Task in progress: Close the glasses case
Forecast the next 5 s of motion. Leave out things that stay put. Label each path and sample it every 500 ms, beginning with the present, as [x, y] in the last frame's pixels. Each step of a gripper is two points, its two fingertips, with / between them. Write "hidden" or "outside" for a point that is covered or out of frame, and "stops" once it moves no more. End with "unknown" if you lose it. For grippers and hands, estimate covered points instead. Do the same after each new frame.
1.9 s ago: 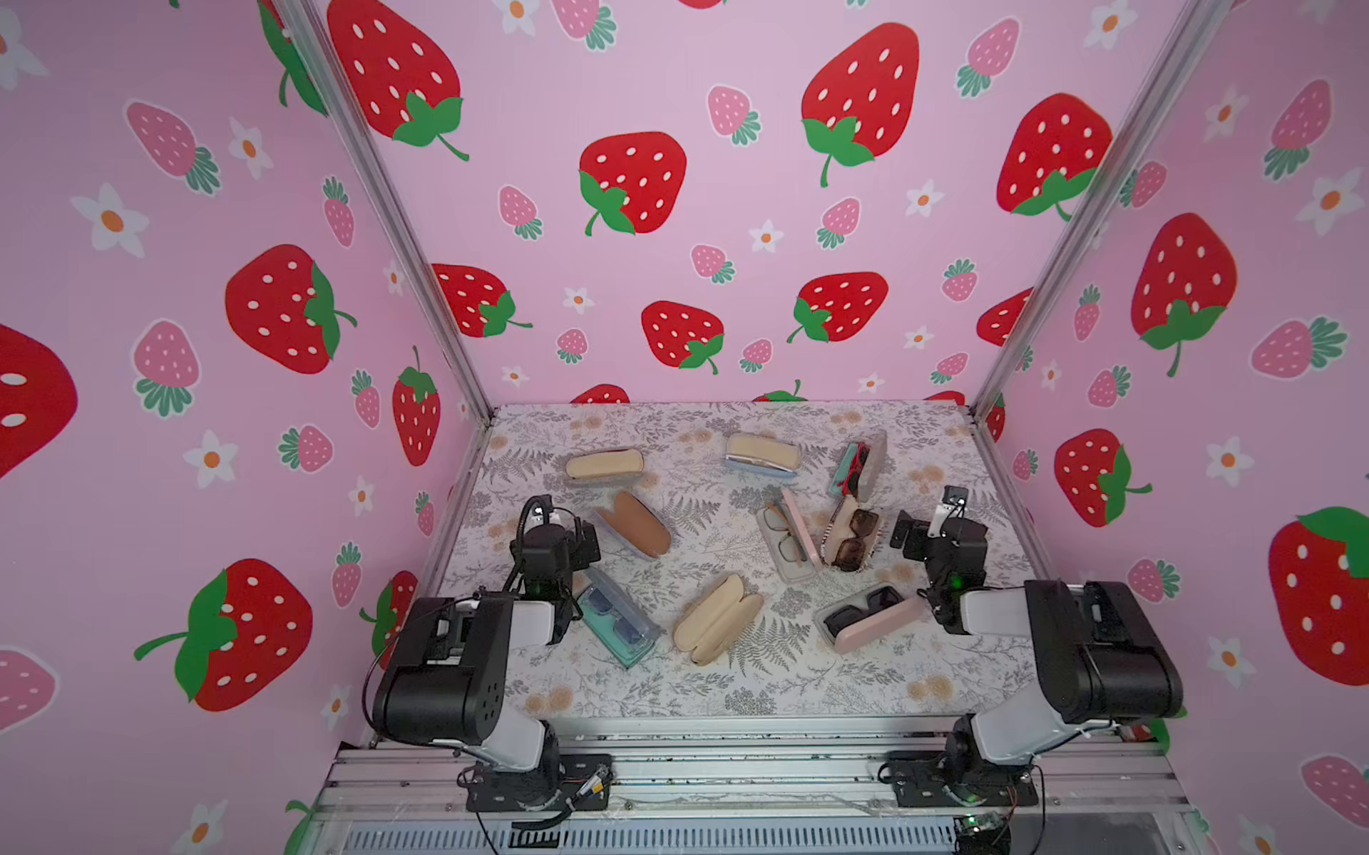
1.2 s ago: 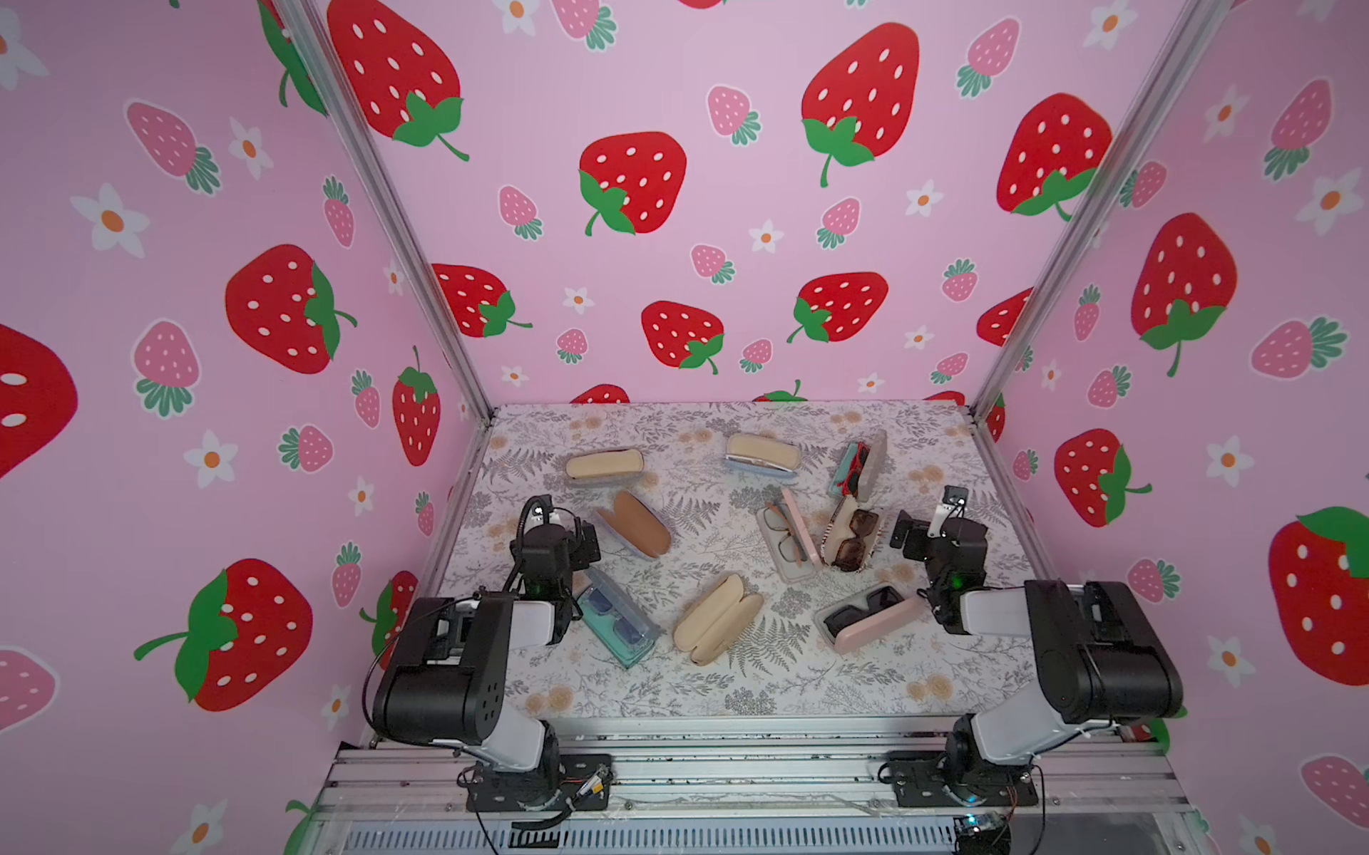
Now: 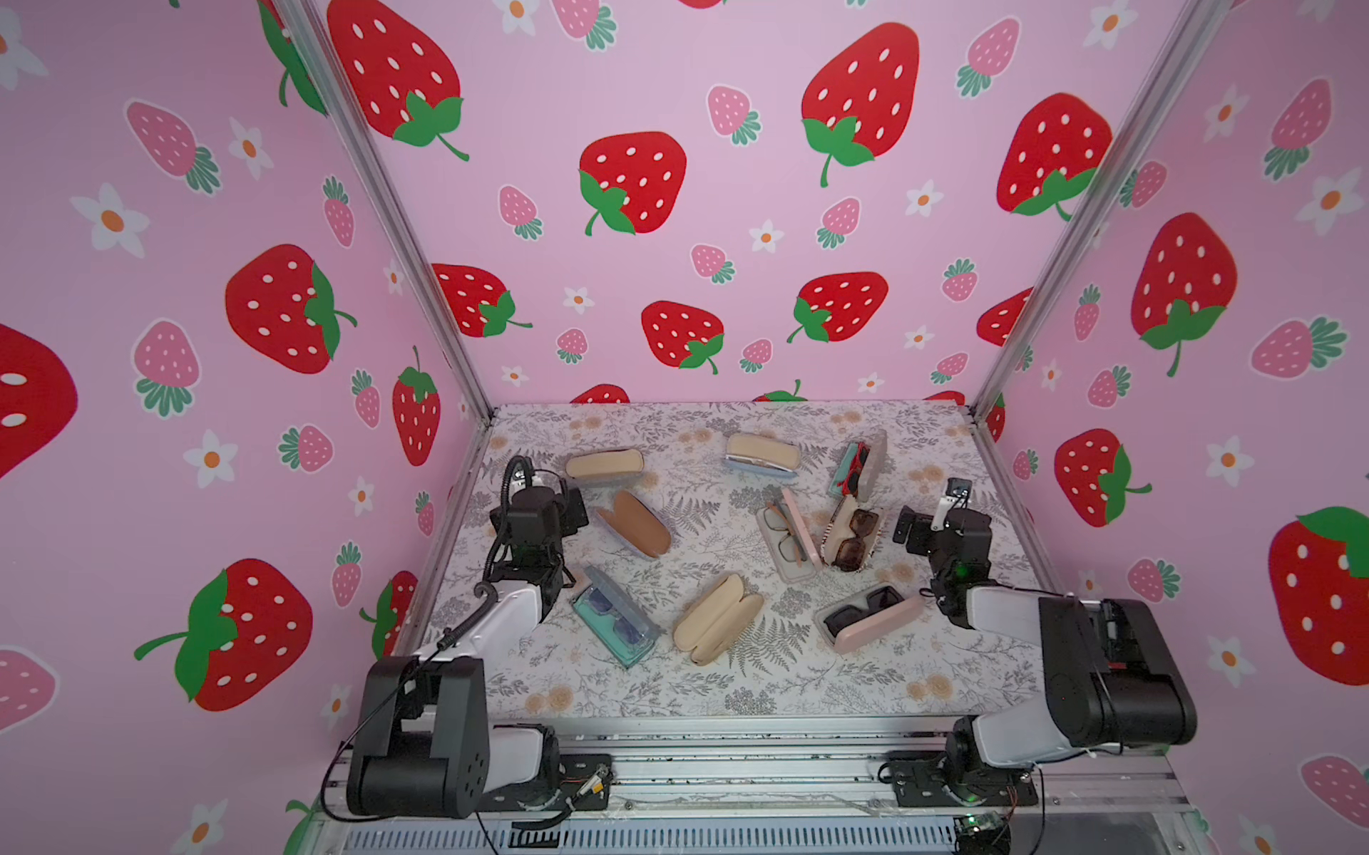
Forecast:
robot's left gripper: [513, 503]/[566, 490] [499, 495]/[552, 468] [584, 491]/[629, 470] [683, 496]/[730, 489] [727, 515]/[727, 515] [727, 529]/[727, 528] [735, 537]/[736, 536] [749, 544]/[750, 544] [760, 545]/[761, 545] stops
robot's right gripper: [899, 508]/[949, 516] [929, 482]/[979, 502] [916, 476]/[961, 504] [864, 493]/[913, 513] [857, 498]/[858, 498] [827, 492]/[827, 493] [811, 508]/[812, 508] [806, 516]/[806, 517] [798, 524]/[798, 524] [792, 529]/[793, 529] [786, 533]/[786, 533]

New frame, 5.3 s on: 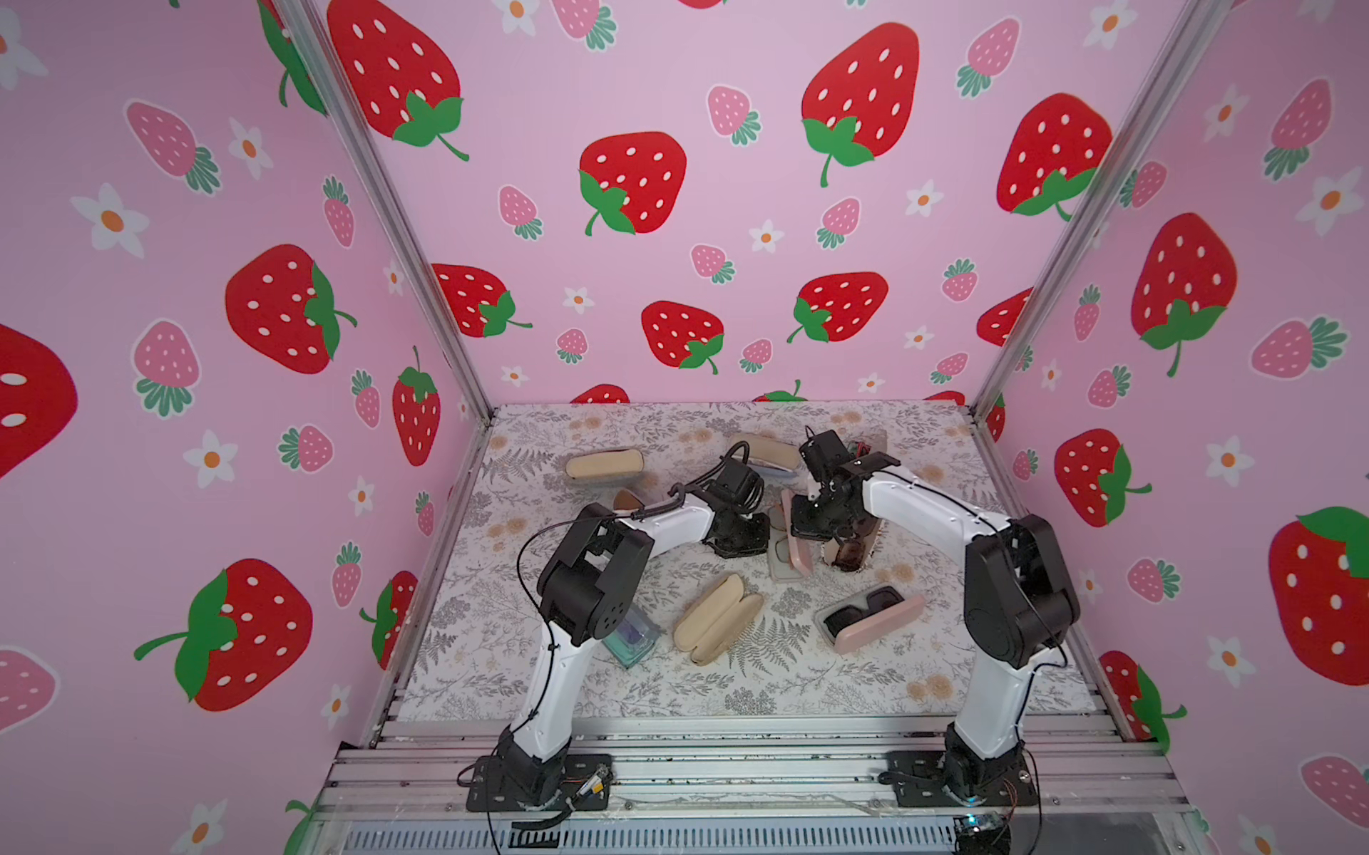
pink case with wire-rimmed glasses: [794, 534] [791, 535] [789, 537] [789, 537] [787, 539] [787, 541] [787, 541] [787, 541] [787, 541] [782, 537] [767, 527]
robot's left gripper: [767, 550]/[768, 550] [767, 550]/[768, 550] [767, 551]/[768, 551] [767, 550]/[768, 550] [769, 550]/[769, 550] [762, 552]/[763, 552] [732, 532]/[746, 529] [714, 521]/[739, 515] [710, 525]/[736, 519] [706, 528]/[732, 522] [699, 531]/[725, 523]
robot's right gripper: [783, 534]/[783, 534] [780, 534]/[781, 534] [774, 536]/[774, 536] [773, 537]/[773, 537] [768, 542]/[768, 542] [760, 536]/[777, 540] [756, 536]/[793, 542] [758, 540]/[797, 545] [764, 544]/[806, 548] [762, 552]/[797, 555] [738, 529]/[768, 532]

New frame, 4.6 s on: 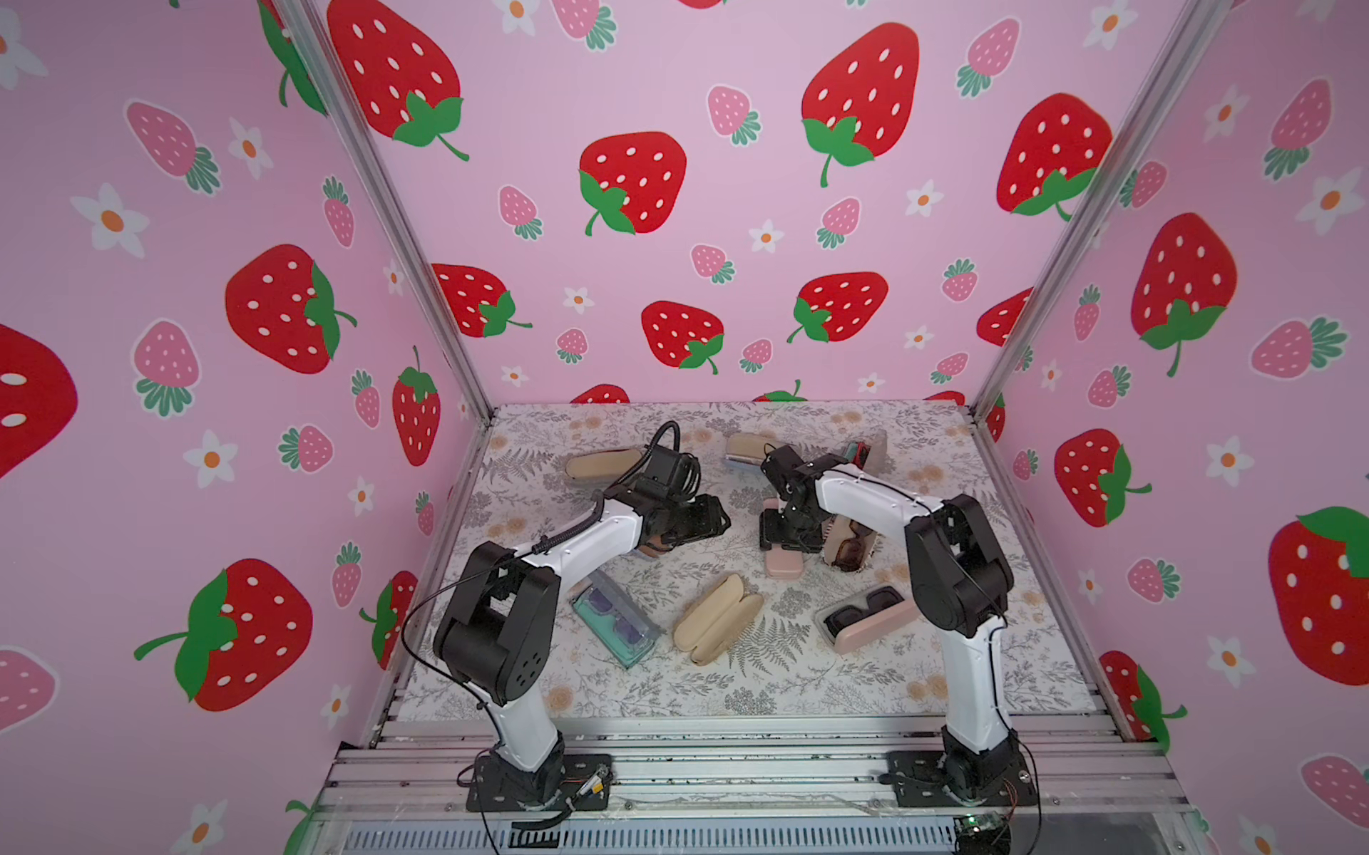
pink case with wire-rimmed glasses: [781, 537] [763, 524] [752, 514] [753, 513] [753, 513] [753, 513] [753, 513] [753, 513] [753, 513] hidden hidden
newsprint case with brown sunglasses: [851, 534] [851, 534] [851, 534] [851, 534] [851, 534] [851, 534] [850, 534] [838, 531] [823, 529] [815, 530] [812, 530]
robot's left gripper: [704, 529]/[730, 522] [699, 531]/[725, 524] [702, 532]/[728, 524] [743, 525]/[764, 521] [786, 522]/[787, 521] [804, 536]/[805, 536] [805, 539]/[806, 539] [810, 538]/[810, 538] [802, 550]/[802, 550] [792, 554]/[793, 554] [783, 549]/[784, 549]
robot's right gripper: [762, 550]/[792, 553] [733, 525]/[763, 528] [739, 526]/[777, 531] [795, 523]/[830, 528] [885, 541]/[887, 542] [893, 552]/[895, 553] [878, 552]/[880, 553] [856, 537]/[859, 538] [832, 531]/[836, 532] stops

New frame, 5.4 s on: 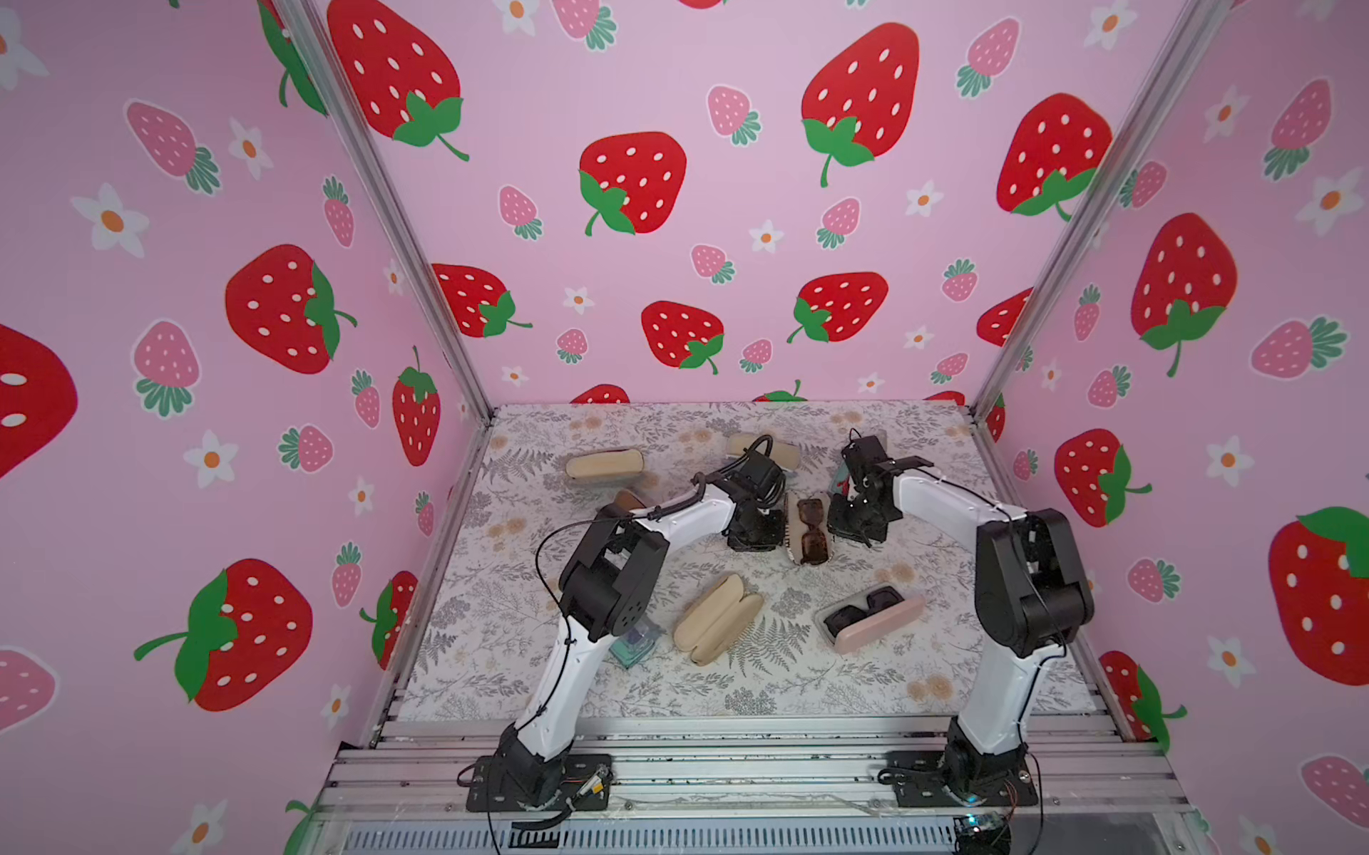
robot's left gripper: [777, 546]/[777, 546] [784, 535]/[784, 535] [787, 538]/[788, 538] [791, 539]/[792, 539] [787, 541]/[788, 541] [787, 541]/[787, 541] [793, 543]/[794, 543] [796, 548]/[796, 548] [771, 536]/[772, 536] [710, 532]/[738, 527] [675, 537]/[705, 529]
robot's right gripper: [834, 534]/[838, 536] [829, 536]/[830, 536] [820, 532]/[821, 533] [814, 532]/[814, 532] [808, 530]/[808, 530] [804, 527]/[805, 527] [792, 523]/[792, 523] [789, 516]/[791, 516] [786, 512]/[810, 519] [762, 529]/[799, 531] [770, 545]/[808, 546]

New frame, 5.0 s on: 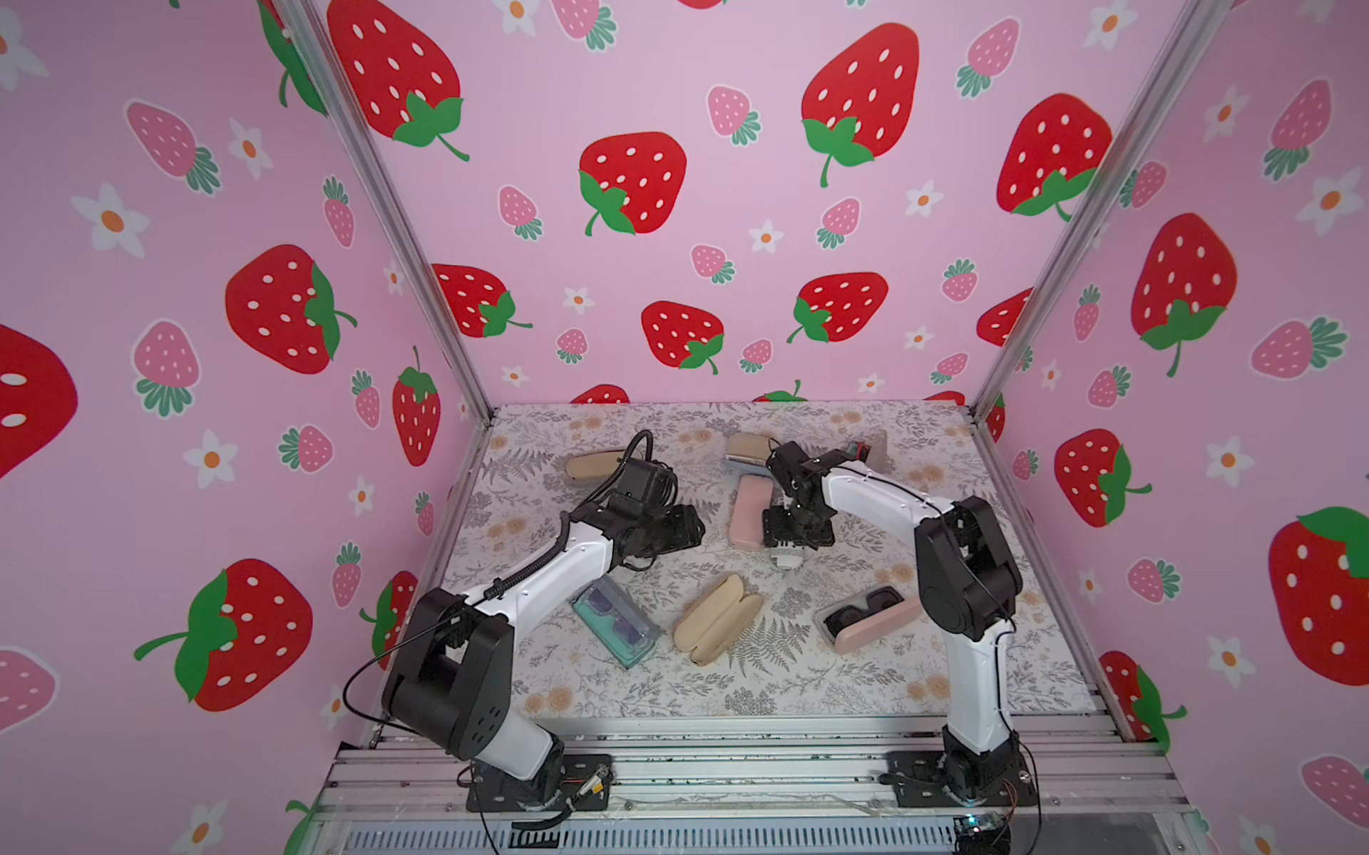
pink case with black sunglasses: [871, 618] [871, 618] [871, 618] [871, 618] [871, 618] [870, 617] [863, 615] [846, 600] [844, 572] [859, 556] [861, 562]
robot's left gripper: [675, 537]/[705, 529] [675, 538]/[703, 530] [675, 541]/[703, 533] [690, 538]/[717, 531] [701, 546]/[729, 540] [701, 549]/[729, 544] [702, 551]/[728, 546] [704, 553]/[728, 549] [712, 542]/[736, 538] [741, 530]/[762, 527] [776, 523]/[791, 522]
robot's right gripper: [770, 545]/[808, 546] [769, 535]/[797, 535] [767, 524]/[802, 526] [834, 533]/[874, 545] [876, 612]/[917, 632] [865, 614]/[901, 633] [868, 616]/[883, 624] [862, 607]/[871, 611] [863, 572]/[871, 575] [878, 552]/[886, 555] [873, 552]/[885, 554]

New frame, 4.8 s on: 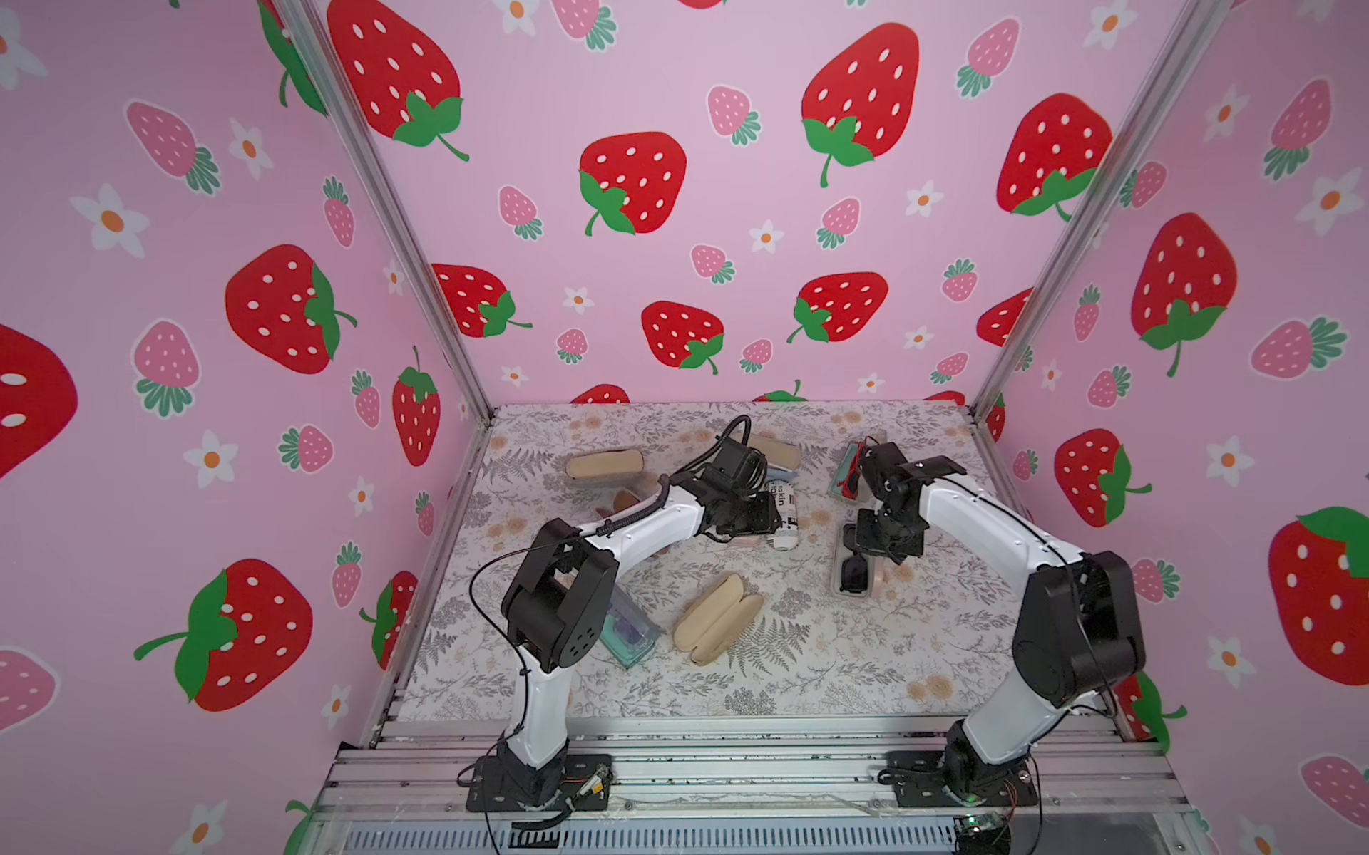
robot's left gripper: [763, 524]/[783, 522] [796, 532]/[799, 532] [823, 550]/[823, 551] [820, 569]/[821, 569] [827, 566]/[828, 566] stops
robot's right gripper: [875, 554]/[885, 556] [872, 550]/[887, 554] [895, 545]/[896, 545] [894, 567]/[894, 568] [891, 567]/[892, 567] [880, 566]/[881, 566] [875, 568]/[876, 568] [869, 564]/[869, 564] stops

